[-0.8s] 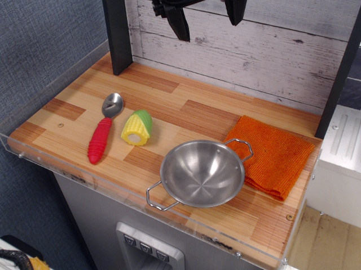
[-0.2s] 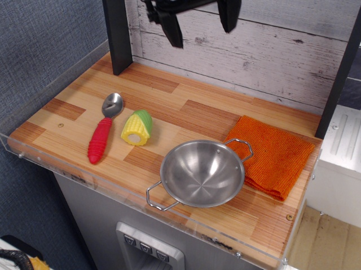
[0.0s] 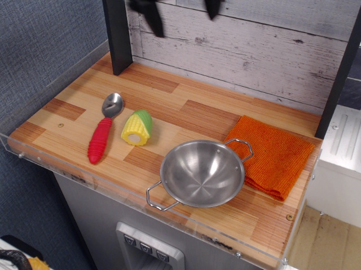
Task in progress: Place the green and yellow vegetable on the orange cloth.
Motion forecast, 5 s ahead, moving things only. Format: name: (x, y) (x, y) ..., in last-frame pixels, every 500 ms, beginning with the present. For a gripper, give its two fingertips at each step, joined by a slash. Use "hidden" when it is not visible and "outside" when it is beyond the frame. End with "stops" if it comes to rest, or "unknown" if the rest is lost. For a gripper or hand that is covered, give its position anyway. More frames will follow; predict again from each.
green and yellow toy corn: (137, 128) (137, 128) (137, 128) (137, 128) (136, 129) (135, 129) (136, 107) (136, 80) (136, 54) (162, 52) (206, 66)
black robot gripper: (160, 35)/(212, 19) (94, 42)/(147, 24) (91, 78)/(139, 63) (104, 111)/(147, 100) (111, 132)/(153, 123) (118, 142)/(157, 136) (119, 122)/(158, 115) (120, 96)/(158, 87) (120, 70)/(157, 59) (146, 68)/(183, 58) (189, 82)/(227, 74)

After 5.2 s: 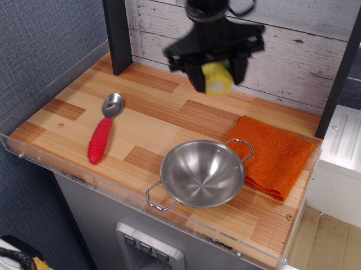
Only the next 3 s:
green and yellow toy corn: (218, 75) (250, 101) (247, 121) (242, 125) stops
black robot gripper: (200, 91)/(239, 83) (233, 114)/(271, 110) (230, 133)/(266, 130) (223, 138)/(261, 134) (217, 140)/(261, 134) (210, 86)/(258, 74) (166, 37)/(219, 20)

